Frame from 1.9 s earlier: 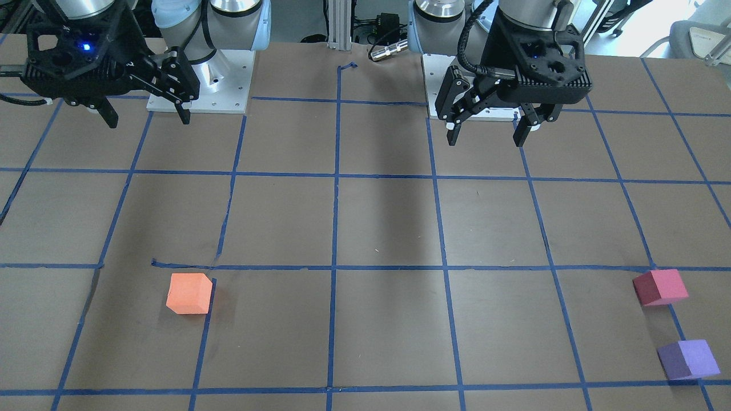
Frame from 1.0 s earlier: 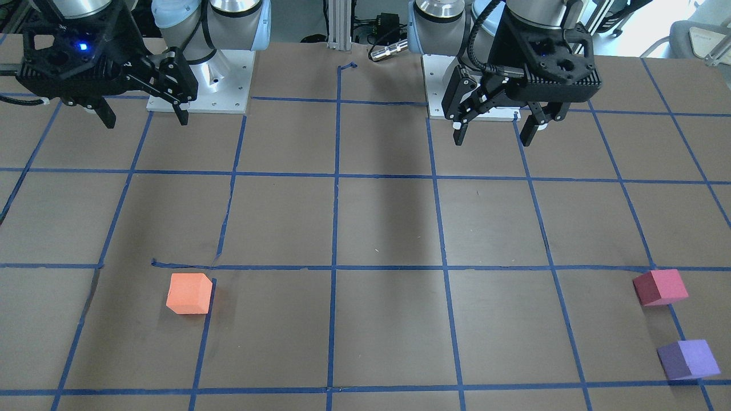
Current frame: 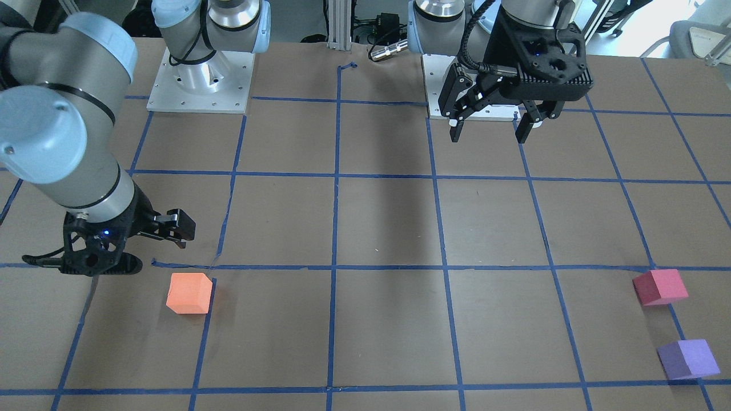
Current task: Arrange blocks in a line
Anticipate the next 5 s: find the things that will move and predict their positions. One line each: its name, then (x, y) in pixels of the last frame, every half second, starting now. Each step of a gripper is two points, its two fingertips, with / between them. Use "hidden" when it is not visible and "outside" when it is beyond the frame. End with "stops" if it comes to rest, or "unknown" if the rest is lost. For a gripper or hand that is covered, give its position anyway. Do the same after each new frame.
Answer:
orange block: (190, 293) (190, 293) (190, 293) (190, 293) (194, 294) (225, 294) (289, 291) (354, 288) (356, 288) (352, 289) (348, 290)
robot's left gripper: (515, 141)/(456, 140) (516, 140)/(456, 140) (518, 140)/(458, 139) (519, 139)/(459, 138) (520, 138)/(460, 138) (520, 139)/(460, 139) (520, 143)/(460, 142) (520, 143)/(460, 143) (520, 142)/(460, 142) (516, 149)/(457, 148) (510, 186)/(452, 187)
robot's right gripper: (182, 241)/(126, 241) (197, 274)/(147, 274) (209, 287)/(162, 288) (210, 295)/(169, 297) (213, 295)/(185, 296) (272, 302)/(243, 300) (365, 295)/(339, 291) (374, 288)/(348, 286) (362, 289)/(337, 288) (361, 290)/(335, 289) (367, 286)/(323, 284)

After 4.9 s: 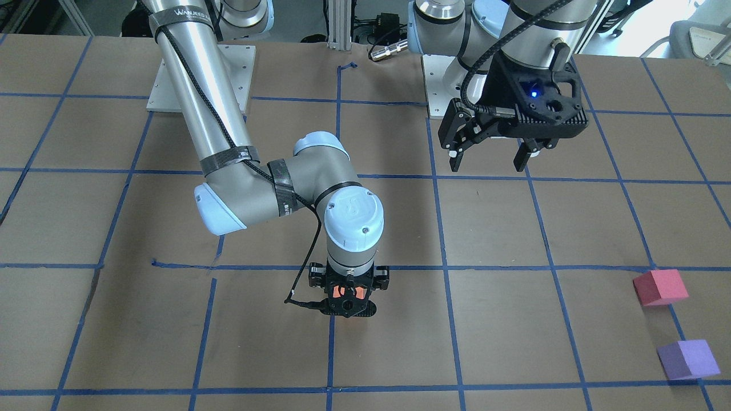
orange block: (348, 290) (348, 290) (348, 290) (348, 290) (348, 290) (348, 290) (348, 290) (416, 302) (492, 311) (583, 314) (630, 321)
robot's left gripper: (512, 178)/(454, 179) (486, 213)/(429, 214) (425, 256)/(373, 257) (373, 282)/(326, 283) (369, 287)/(325, 287) (369, 289)/(326, 289) (360, 291)/(334, 291) (391, 301)/(366, 303) (505, 305)/(481, 314) (585, 312)/(560, 318) (653, 319)/(626, 322)
robot's right gripper: (368, 287)/(325, 285) (317, 267)/(268, 261) (233, 190)/(176, 185) (220, 129)/(160, 126) (221, 121)/(162, 121) (206, 115)/(144, 118) (196, 110)/(134, 112) stops

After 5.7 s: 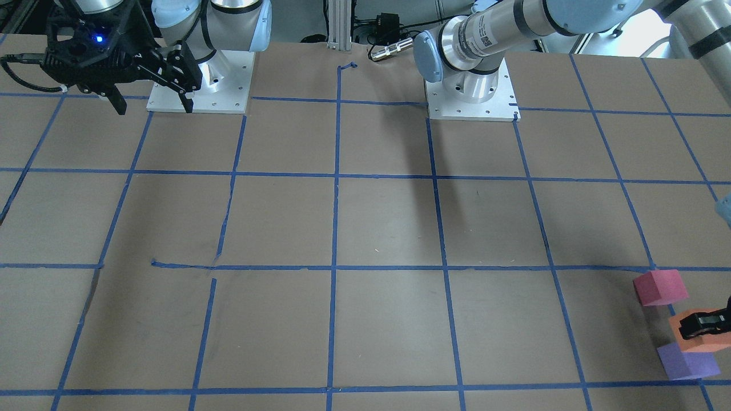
orange block: (699, 331) (695, 319) (695, 314) (697, 315) (689, 316) (682, 317) (674, 319) stops
robot's left gripper: (706, 332)/(682, 334) (696, 318)/(673, 319) (703, 316)/(679, 318) (697, 316)/(673, 318) (692, 316)/(669, 318) (687, 318)/(664, 320) (677, 321)/(655, 322) stops

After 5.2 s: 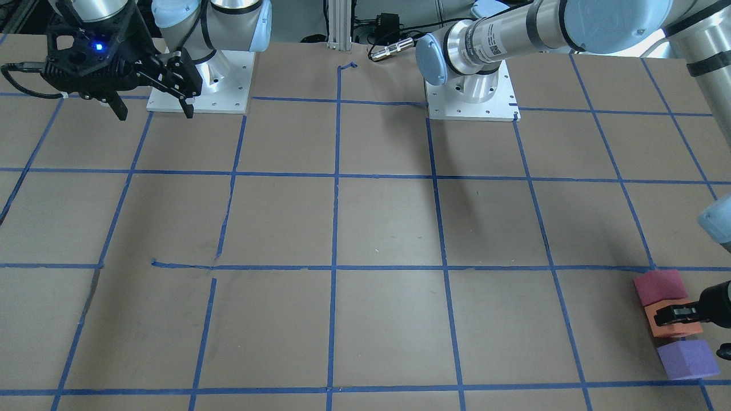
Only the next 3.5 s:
robot's left gripper: (677, 320)/(656, 321) (683, 326)/(661, 328) (678, 328)/(657, 330) (675, 327)/(653, 329) (690, 324)/(651, 326) (724, 297)/(674, 297) (647, 233)/(588, 221) (542, 185)/(478, 180)

